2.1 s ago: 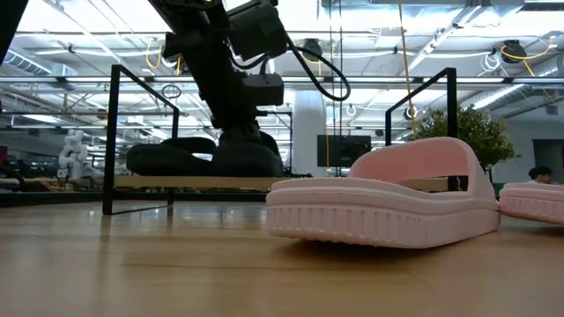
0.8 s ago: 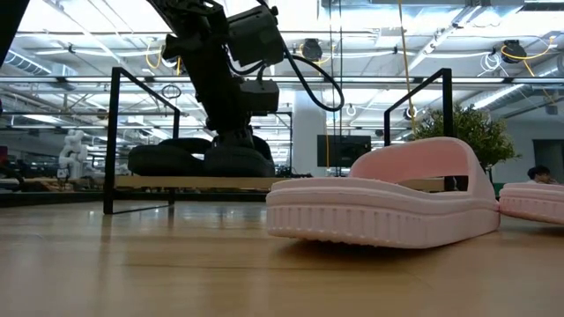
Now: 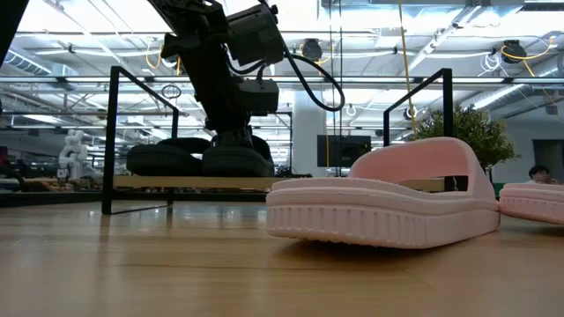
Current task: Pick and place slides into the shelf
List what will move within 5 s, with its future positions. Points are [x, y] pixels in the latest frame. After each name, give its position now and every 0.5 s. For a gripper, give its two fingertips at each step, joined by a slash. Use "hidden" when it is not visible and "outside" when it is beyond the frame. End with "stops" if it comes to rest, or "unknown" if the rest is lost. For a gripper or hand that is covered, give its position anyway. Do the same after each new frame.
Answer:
robot's left gripper: [246, 160]/[246, 162] [246, 159]/[247, 165] [247, 151]/[249, 166] [250, 118]/[254, 130] [227, 25]/[227, 25] outside [184, 9]/[178, 6] stops

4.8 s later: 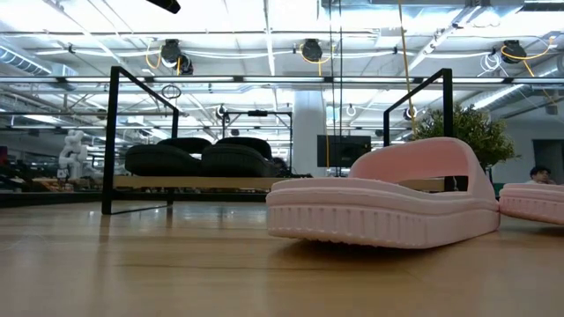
robot's right gripper: outside outside outside outside outside outside outside/[413, 4] [447, 105]/[451, 113] [446, 121]/[451, 124] [432, 121]/[439, 124] [446, 145]/[453, 145]

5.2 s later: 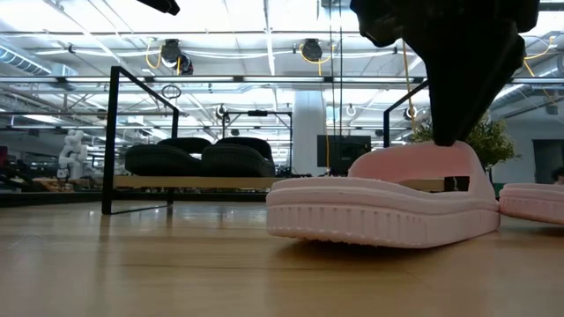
pink slide sandal: [388, 197] [388, 197] [388, 197] [388, 197] [388, 197] [386, 143] [367, 67] [343, 47] [322, 58] [313, 71] [309, 84]
robot's left gripper: [181, 11]/[174, 9] [181, 11]/[174, 8] [181, 11]/[174, 8] [182, 11]/[174, 8] [182, 10]/[174, 8] [182, 11]/[174, 8] [182, 10]/[175, 10] [175, 14]/[170, 25] [172, 10]/[171, 26] [166, 10]/[167, 24] [155, 14]/[155, 23]
robot's right gripper: [447, 148]/[454, 148] [444, 148]/[453, 148] [447, 155]/[453, 154] [448, 164]/[452, 163] [450, 164]/[450, 164] [432, 131]/[432, 131] [403, 48]/[403, 48] [362, 20]/[362, 20] [326, 32]/[326, 32] [317, 44]/[317, 44] [313, 58]/[313, 58]

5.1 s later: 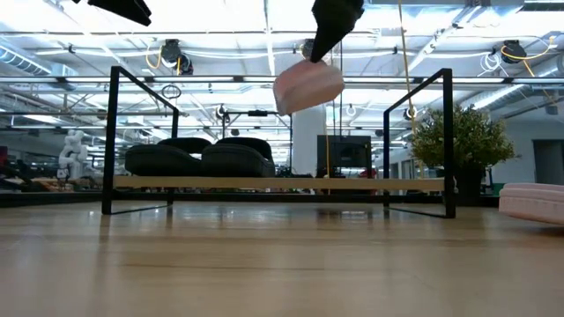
black slide sandal: [238, 158] [238, 158] [238, 158] [238, 158] [238, 158] [230, 158] [218, 158] stops
black slide sandal: [168, 158] [168, 158] [168, 158] [168, 158] [168, 158] [159, 158] [146, 158] stops
pink slide sandal: [308, 86] [316, 99] [307, 123] [306, 133] [302, 137] [297, 145] [290, 155] [291, 150] [281, 154] stops
wooden shelf with black frame: [279, 155] [279, 155] [279, 155] [279, 155] [279, 155] [268, 155] [253, 155] stops
robot's right gripper: [314, 58]/[314, 58] [327, 69]/[327, 69] [318, 95]/[318, 95] [320, 105]/[320, 105] [320, 109]/[320, 109] [314, 118]/[314, 118] [309, 124]/[309, 124] [302, 117]/[302, 117] [297, 128]/[297, 128] [293, 124]/[293, 124] [294, 125]/[294, 125]

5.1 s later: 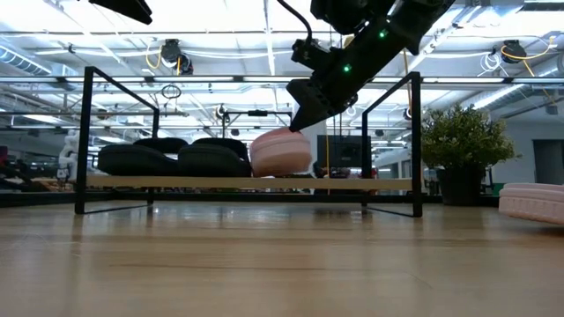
black slide sandal: [214, 158] [214, 158] [214, 158] [214, 158] [207, 158] [205, 158] stops
black slide sandal: [143, 158] [143, 158] [143, 158] [143, 158] [136, 158] [134, 158] stops
pink slide sandal: [280, 153] [275, 153] [275, 154] [276, 153] [270, 153] [270, 144] [271, 142] [267, 144] stops
wooden shelf with black frame: [248, 155] [248, 155] [248, 155] [248, 155] [241, 155] [240, 155] [240, 155] [237, 155] stops
robot's right gripper: [295, 124]/[295, 124] [294, 125]/[294, 125] [294, 127]/[294, 127] [293, 127]/[293, 127] [288, 124]/[288, 124] [289, 114]/[289, 114] [290, 114]/[290, 114] [290, 117]/[290, 117] [285, 120]/[285, 120] stops

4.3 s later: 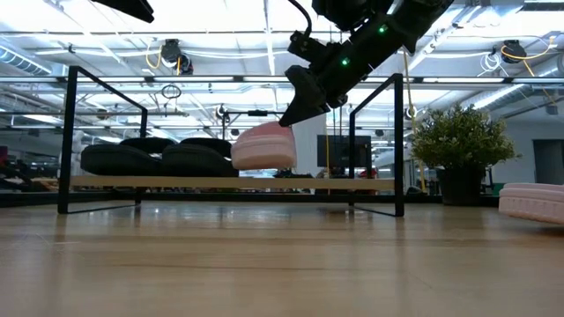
pink slide sandal: [264, 147] [266, 148] [267, 149] [269, 155] stops
robot's right gripper: [285, 119]/[285, 119] [285, 119]/[285, 119] [288, 125]/[288, 125] [284, 122]/[286, 122] [281, 119]/[286, 119] [270, 90]/[277, 92] outside [472, 50]/[466, 63] outside outside outside

